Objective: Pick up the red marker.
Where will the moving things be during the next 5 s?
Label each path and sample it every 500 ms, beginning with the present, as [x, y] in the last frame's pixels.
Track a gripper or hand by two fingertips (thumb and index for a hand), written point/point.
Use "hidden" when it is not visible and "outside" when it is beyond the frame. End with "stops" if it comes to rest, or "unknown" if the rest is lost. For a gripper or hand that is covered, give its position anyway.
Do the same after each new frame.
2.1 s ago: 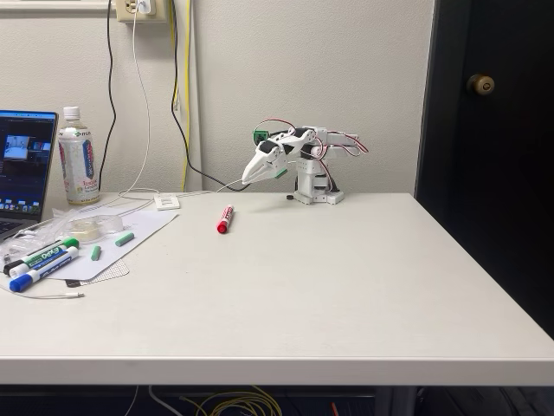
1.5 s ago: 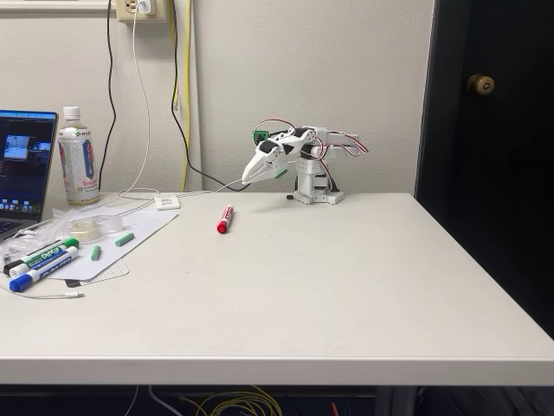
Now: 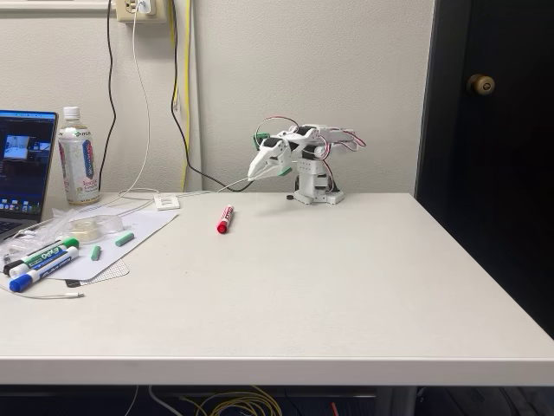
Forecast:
red marker: [225, 219] [225, 219] [225, 219] [225, 219] [225, 219] [225, 219] [225, 219] [231, 219] [236, 220] [245, 207] [264, 182]
white robot gripper: [248, 178]/[250, 180] [233, 186]/[235, 188] [229, 190]/[232, 192] [223, 189]/[235, 192] [217, 200]/[238, 202] [211, 211]/[241, 212] [212, 220]/[244, 219] [223, 222]/[244, 221] [228, 222]/[242, 220] [236, 209]/[245, 206] [258, 182]/[262, 182]

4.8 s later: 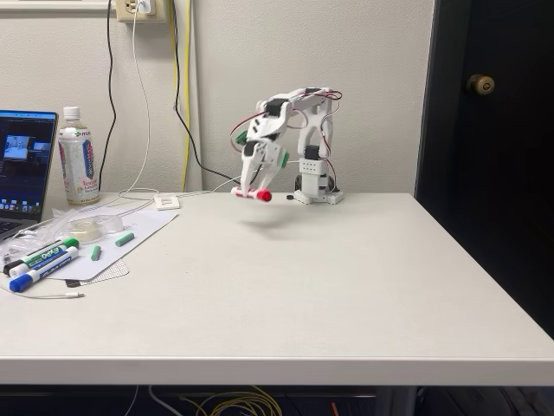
red marker: [252, 194] [283, 163] [316, 137] [335, 125] [345, 121] [344, 123] [339, 125] [337, 126] [336, 127] stops
white robot gripper: [244, 196]/[248, 192] [279, 162]/[282, 167] [315, 133]/[316, 143] [335, 119]/[335, 131] [345, 115]/[345, 127] [344, 116]/[343, 129] [339, 119]/[338, 131] [337, 120]/[336, 132] stops
human hand: outside outside outside outside outside outside outside outside outside [406, 144]/[383, 131] [357, 133]/[354, 127]

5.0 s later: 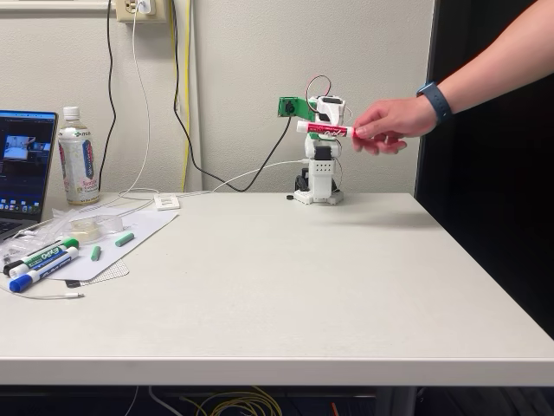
red marker: [334, 130] [345, 123] [390, 150] [330, 189] [270, 228] [264, 229] stops
white robot gripper: [335, 124]/[334, 136] [332, 130]/[332, 137] [332, 132]/[332, 137] [332, 132]/[331, 137] [332, 132]/[331, 137] [312, 124]/[313, 129] [299, 109]/[299, 114] [299, 110]/[299, 114] [289, 112]/[287, 111] [280, 122]/[276, 123] [279, 141]/[274, 142]
human hand: [357, 133]/[354, 127] [364, 123]/[363, 131] [377, 121]/[375, 133] [328, 175]/[321, 177] [280, 228]/[267, 222] [270, 225]/[258, 226] [268, 225]/[251, 225] [270, 226]/[255, 228] [296, 210]/[267, 192] outside outside

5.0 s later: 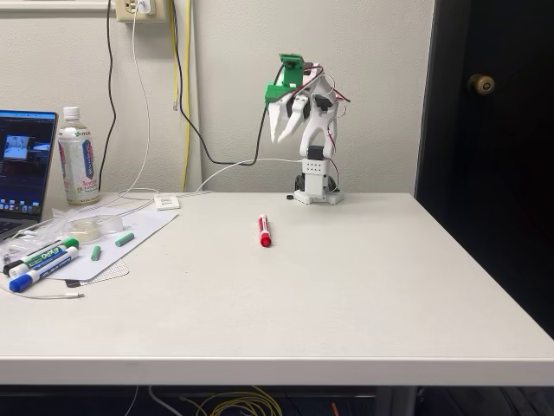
red marker: [264, 231] [264, 231] [264, 231] [264, 231] [264, 231] [264, 231] [263, 231] [262, 231] [259, 231] [262, 224] [273, 213]
white robot gripper: [279, 141]/[274, 142] [278, 164]/[272, 164] [265, 182]/[260, 182] [257, 198]/[253, 198] [260, 214]/[254, 214] [272, 221]/[257, 219] [271, 228]/[250, 225] [270, 234]/[248, 231] [268, 239]/[250, 237] [264, 236]/[253, 234] [267, 225]/[262, 223]

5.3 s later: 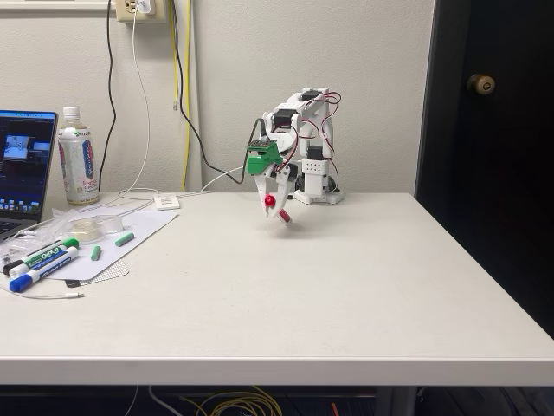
red marker: [278, 210] [279, 229] [280, 233] [280, 233] [280, 233] [280, 234] [276, 232] stops
white robot gripper: [272, 218]/[267, 217] [280, 217]/[265, 215] [276, 213]/[260, 210] [270, 209]/[254, 206] [264, 205]/[248, 201] [281, 218]/[263, 215] [289, 223]/[274, 220] [287, 224]/[270, 221] [287, 228]/[267, 224] [288, 233]/[268, 229] [286, 234]/[270, 230]

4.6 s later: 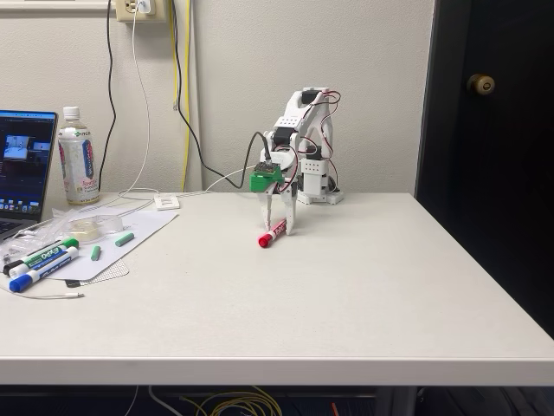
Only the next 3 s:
red marker: [274, 232] [274, 232] [274, 232] [274, 232] [293, 188] [311, 144] [322, 117]
white robot gripper: [288, 234]/[268, 230] [286, 234]/[271, 230] [284, 234]/[273, 230] [284, 234]/[274, 230] [301, 187]/[294, 188] [318, 140]/[314, 147] [328, 112]/[326, 122]

